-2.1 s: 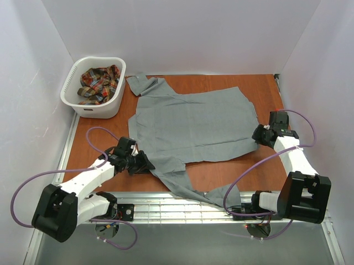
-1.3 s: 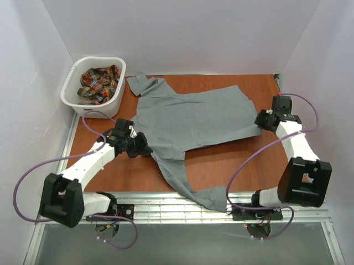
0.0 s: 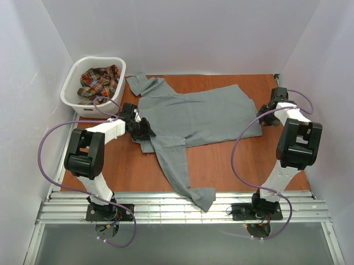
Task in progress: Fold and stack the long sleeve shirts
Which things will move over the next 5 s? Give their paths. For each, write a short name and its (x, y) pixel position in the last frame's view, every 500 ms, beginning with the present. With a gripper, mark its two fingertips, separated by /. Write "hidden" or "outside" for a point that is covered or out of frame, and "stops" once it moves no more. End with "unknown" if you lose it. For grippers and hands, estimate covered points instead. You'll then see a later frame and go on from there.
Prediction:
grey long sleeve shirt: (188, 125) (188, 124) (188, 123) (187, 121) (187, 117) (187, 116) (187, 119) (185, 124) (185, 124) (185, 124) (187, 129)
left gripper: (156, 135)/(150, 139) (152, 138)/(145, 143) (149, 141)/(139, 148) (146, 145)/(134, 153) (148, 146)/(138, 153) (149, 146)/(142, 150) (147, 151)/(143, 155) (146, 155)/(141, 159) (152, 140)/(145, 145) (161, 140)/(156, 144) (154, 145)/(148, 153)
right gripper: (257, 115)/(261, 124) (231, 131)/(236, 139) (205, 147)/(211, 155) (183, 155)/(189, 164) (201, 104)/(205, 110) (200, 94)/(204, 99) (194, 89)/(199, 96) (203, 103)/(210, 111) (244, 118)/(252, 122) (246, 128)/(254, 136) (252, 139)/(260, 147)

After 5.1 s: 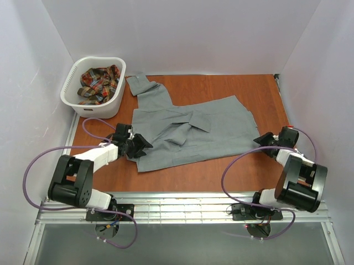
left gripper: (153, 146)/(147, 155) (153, 149)/(143, 157) (153, 156)/(143, 165) (153, 158)/(143, 167) (153, 158)/(143, 167) (153, 158)/(143, 167) (151, 159)/(141, 168) stops
right gripper: (253, 140)/(261, 149) (215, 123)/(221, 128) (190, 124)/(197, 133) (185, 129)/(192, 136) (184, 125)/(189, 133) (195, 112)/(200, 118) (210, 129)/(215, 140) (206, 114)/(209, 120) (181, 71)/(184, 74) (201, 123)/(204, 126) (212, 138)/(219, 144)

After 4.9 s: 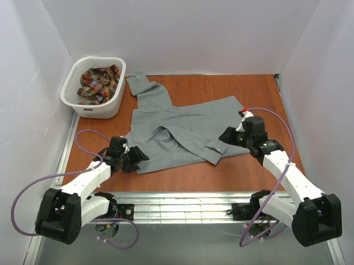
left gripper: (150, 159)/(140, 168) (150, 159)/(140, 168) (150, 159)/(140, 168) (150, 159)/(140, 168) (149, 159)/(139, 168) (146, 160)/(136, 169) (148, 148)/(138, 156) (150, 148)/(140, 155) (150, 151)/(140, 158) (150, 155)/(140, 162) (150, 156)/(140, 163)
right gripper: (218, 138)/(225, 142) (178, 141)/(188, 152) (168, 145)/(179, 153) (171, 146)/(180, 152) (179, 152)/(188, 158) (185, 166)/(198, 174) (209, 153)/(216, 160) (212, 150)/(218, 155) (210, 150)/(217, 155) (210, 151)/(216, 156) (211, 152)/(214, 155)

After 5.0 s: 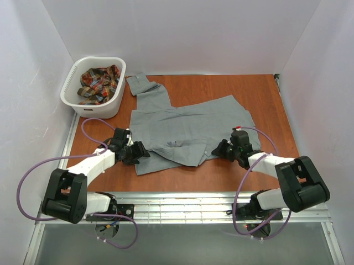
left gripper: (150, 156)/(140, 163) (150, 156)/(140, 163) (150, 156)/(139, 163) (149, 157)/(138, 164) (150, 150)/(138, 156) (149, 150)/(138, 157) (149, 153)/(138, 160) (148, 156)/(137, 163) (150, 151)/(138, 158) (157, 157)/(146, 161) (155, 161)/(145, 164)
right gripper: (211, 152)/(214, 155) (215, 138)/(217, 141) (232, 126)/(235, 129) (239, 123)/(243, 126) (240, 132)/(248, 136) (244, 133)/(251, 137) (248, 132)/(254, 136) (253, 130)/(257, 135) (244, 131)/(251, 136) (222, 130)/(228, 134) (189, 155)/(196, 157)

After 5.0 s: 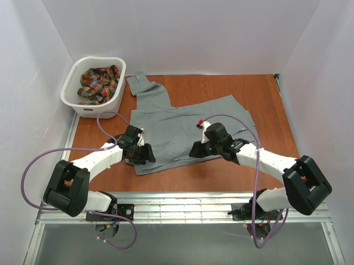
left gripper: (155, 161)/(145, 164) (157, 160)/(148, 162) (160, 160)/(150, 161) (155, 158)/(152, 159) (154, 157)/(150, 159) (156, 148)/(150, 151) (153, 157)/(147, 161) (148, 166)/(143, 170) (148, 162)/(143, 166) (154, 149)/(148, 154) (153, 160)/(147, 165)
right gripper: (189, 155)/(196, 157) (179, 162)/(185, 164) (178, 163)/(184, 165) (178, 166)/(184, 168) (178, 166)/(184, 168) (175, 156)/(181, 158) (166, 148)/(171, 150) (172, 140)/(177, 142) (181, 131)/(187, 134) (168, 137)/(174, 139) (179, 134)/(185, 137)

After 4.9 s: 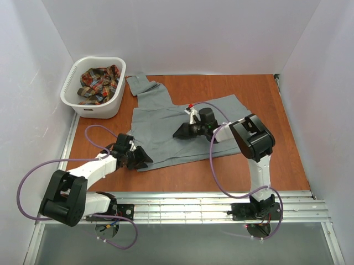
grey long sleeve shirt: (187, 129) (187, 130) (187, 130) (188, 134) (189, 140) (189, 146) stops
left gripper: (153, 162)/(148, 167) (152, 152)/(143, 158) (151, 152)/(142, 158) (149, 155)/(140, 161) (146, 156)/(137, 162) (143, 156)/(134, 162) (140, 146)/(130, 154) (148, 120)/(137, 125) (149, 115)/(139, 121) (149, 115)/(140, 120) (150, 113)/(143, 118)
right gripper: (173, 136)/(179, 139) (203, 129)/(209, 132) (218, 135)/(222, 139) (224, 143)/(228, 147) (230, 147)/(236, 151) (237, 150)/(245, 154) (246, 140)/(254, 145) (243, 119)/(253, 123) (242, 120)/(251, 124) (241, 119)/(248, 123) (241, 118)/(247, 122)

